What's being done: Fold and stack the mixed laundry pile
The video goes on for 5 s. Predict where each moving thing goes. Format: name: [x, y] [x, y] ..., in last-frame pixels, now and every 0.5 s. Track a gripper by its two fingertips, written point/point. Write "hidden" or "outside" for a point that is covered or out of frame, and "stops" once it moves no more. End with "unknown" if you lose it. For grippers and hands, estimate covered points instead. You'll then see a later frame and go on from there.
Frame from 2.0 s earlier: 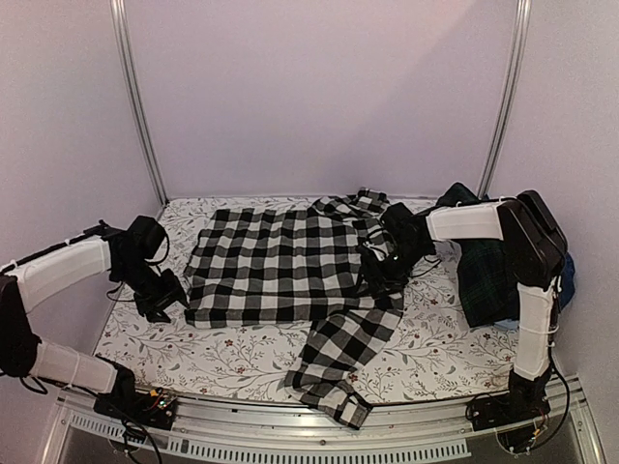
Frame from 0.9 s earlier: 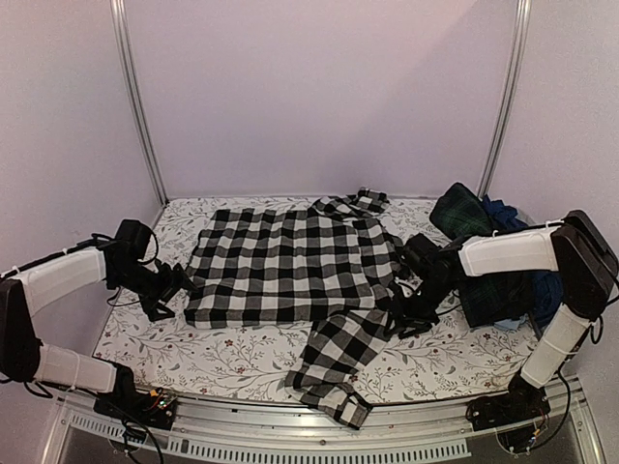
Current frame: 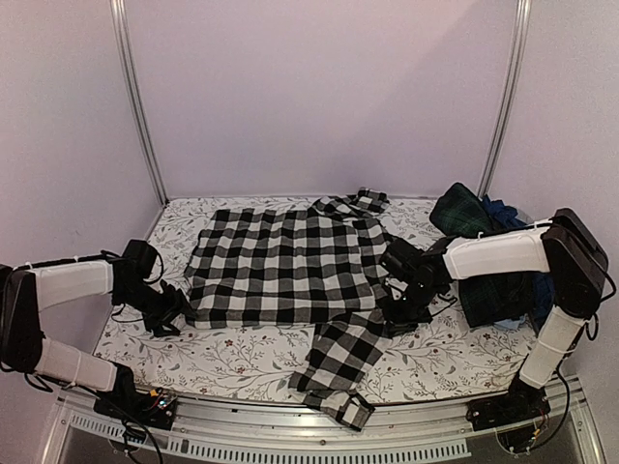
black and white checkered shirt: [305, 286] [305, 287] [308, 284] [315, 273] stops
robot's left gripper: [181, 332]/[198, 316] [197, 325]/[199, 323] [191, 315]/[191, 315] [197, 277]/[197, 277] [206, 269]/[206, 269] [186, 272]/[200, 257] [184, 296]/[193, 285] [189, 297]/[195, 289] [189, 298]/[195, 289] [189, 297]/[194, 289] [191, 292]/[191, 292]
robot's right gripper: [389, 335]/[390, 335] [393, 329]/[393, 329] [397, 313]/[398, 313] [399, 256]/[399, 256] [391, 256]/[391, 256] [388, 251]/[404, 256] [395, 270]/[412, 275] [391, 278]/[407, 283] [389, 281]/[405, 285] [387, 281]/[402, 285] [385, 281]/[399, 284]

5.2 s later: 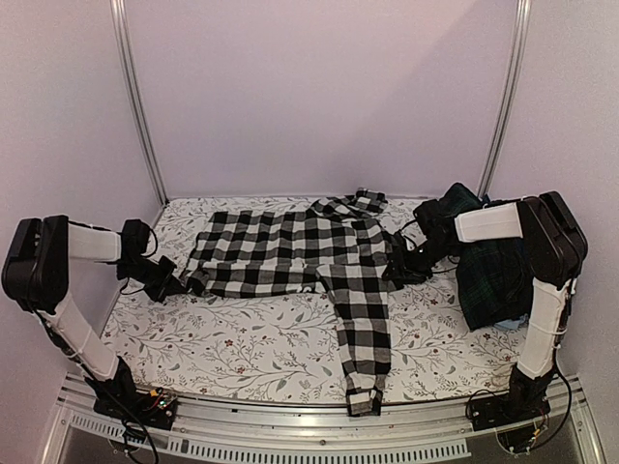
black and white checkered shirt: [315, 270] [311, 270] [309, 271] [312, 275] [314, 278] stops
robot's left gripper: [186, 290]/[186, 290] [178, 295]/[178, 295] [179, 297]/[179, 297] [179, 298]/[179, 298] [170, 310]/[170, 310] [177, 296]/[184, 287] [189, 307]/[195, 300] [173, 297]/[181, 287] [189, 297]/[200, 287] [182, 307]/[182, 307] [175, 281]/[194, 267]
robot's right gripper: [384, 281]/[398, 284] [384, 281]/[398, 285] [387, 288]/[400, 290] [390, 293]/[390, 293] [401, 303]/[401, 303] [401, 304]/[402, 304] [402, 304]/[402, 304] [402, 304]/[402, 304] [402, 304]/[402, 304] [403, 309]/[404, 309] [401, 308]/[419, 313]

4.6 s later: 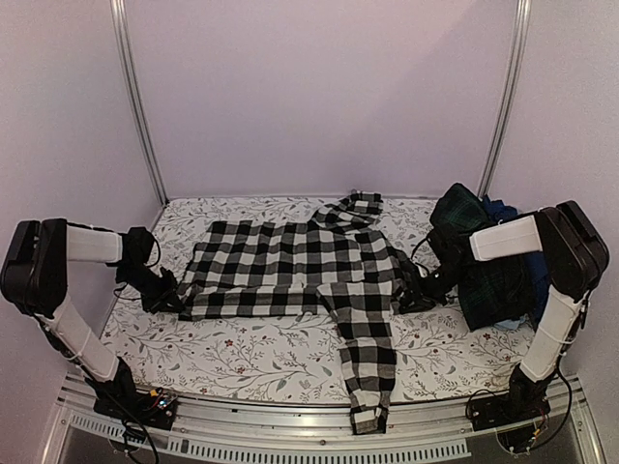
black and white checkered shirt: [314, 282] [314, 282] [314, 282] [314, 282] [314, 282] [311, 277] [306, 269] [304, 265] stops
robot's left gripper: [181, 310]/[183, 308] [197, 266]/[218, 258] [307, 303]/[319, 323] [367, 357]/[370, 388] [375, 403]/[374, 432] [362, 407]/[362, 407] [353, 259]/[353, 260] [342, 248]/[342, 248] [342, 254]/[342, 255] [300, 205]/[308, 212] [208, 168]/[233, 163]
robot's right gripper: [403, 312]/[405, 312] [404, 309]/[422, 314] [392, 303]/[409, 309] [407, 256]/[422, 266] [412, 259]/[425, 269] [412, 260]/[425, 270] [403, 220]/[410, 221] [379, 255]/[379, 237] [353, 266]/[355, 243] [348, 222]/[348, 221] [349, 145]/[350, 145]

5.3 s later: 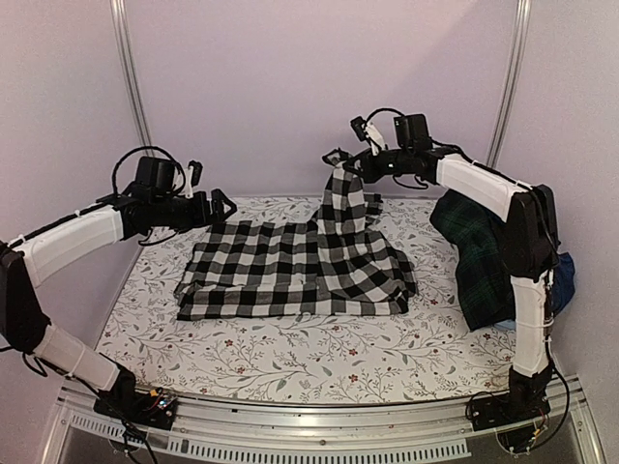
black and white checkered shirt: [306, 258] [304, 261] [303, 265] [303, 265] [303, 265] [303, 265] [303, 265] [303, 265] [303, 265] [307, 275] [312, 302]
robot's left gripper: [207, 218]/[235, 208] [200, 247]/[228, 231] [195, 264]/[221, 244] [203, 271]/[222, 254] [222, 301]/[239, 288] [238, 301]/[243, 297] [223, 286]/[223, 286] [211, 288]/[211, 288] [204, 263]/[223, 257] [214, 286]/[232, 281] [219, 315]/[238, 313]
robot's right gripper: [344, 166]/[345, 166] [310, 197]/[311, 196] [267, 249]/[268, 249] [267, 257]/[279, 256] [348, 259]/[362, 263] [368, 280]/[383, 283] [372, 296]/[387, 299] [376, 301]/[388, 302] [357, 243]/[369, 245] [358, 281]/[371, 282] [375, 334]/[388, 333]

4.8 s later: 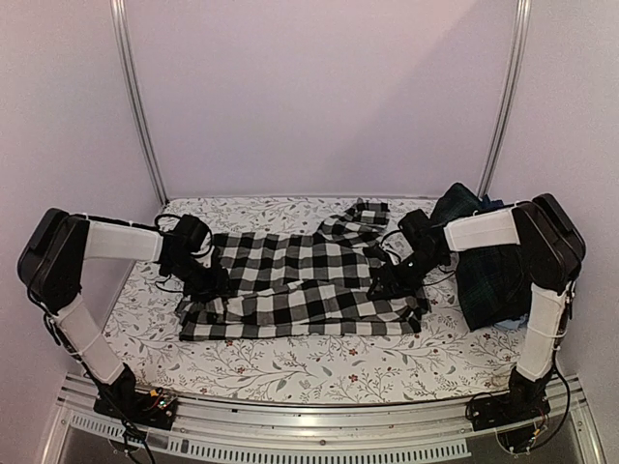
black and white checkered shirt: [309, 282] [315, 323] [315, 324] [315, 324] [315, 324] [315, 320] [314, 318] [312, 317] [312, 317] [310, 313] [307, 313]
robot's left gripper: [216, 301]/[234, 297] [215, 332]/[235, 328] [213, 275]/[237, 265] [215, 268]/[239, 259] [218, 273]/[241, 264] [216, 271]/[239, 262] [210, 266]/[232, 255] [214, 262]/[235, 252] [221, 275]/[237, 268] [209, 283]/[225, 275] [202, 264]/[225, 252]
robot's right gripper: [369, 300]/[382, 301] [382, 351]/[397, 350] [388, 240]/[405, 244] [395, 252]/[417, 253] [401, 260]/[411, 260] [385, 187]/[385, 187] [356, 151]/[358, 152] [363, 180]/[378, 187] [372, 284]/[385, 288] [371, 282]/[382, 286] [371, 236]/[384, 240]

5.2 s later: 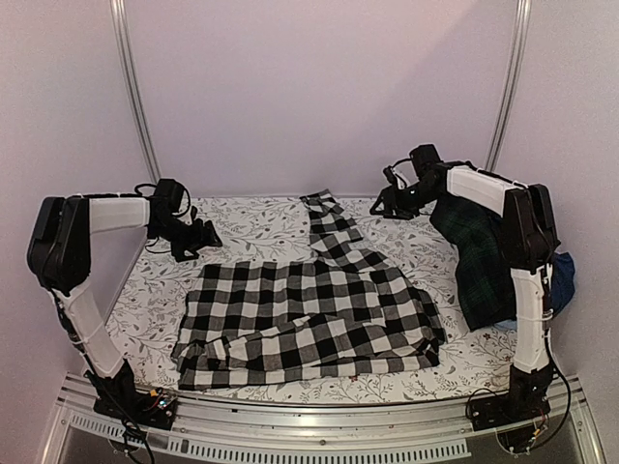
robot's left gripper: [198, 256]/[221, 244] [197, 257]/[218, 245] [194, 258]/[212, 246] [201, 258]/[215, 249] [210, 265]/[217, 260] [214, 255]/[214, 255] [211, 250]/[211, 250] [209, 265]/[209, 265] [203, 278]/[203, 278] [207, 296]/[207, 296] [205, 296]/[205, 296]
robot's right gripper: [371, 213]/[384, 217] [363, 231]/[375, 233] [355, 238]/[358, 239] [363, 220]/[363, 221] [364, 220]/[364, 220] [369, 218]/[370, 218] [375, 223]/[375, 223] [378, 243]/[378, 243] [387, 273]/[388, 273] [391, 294]/[391, 294] [393, 286]/[393, 286]

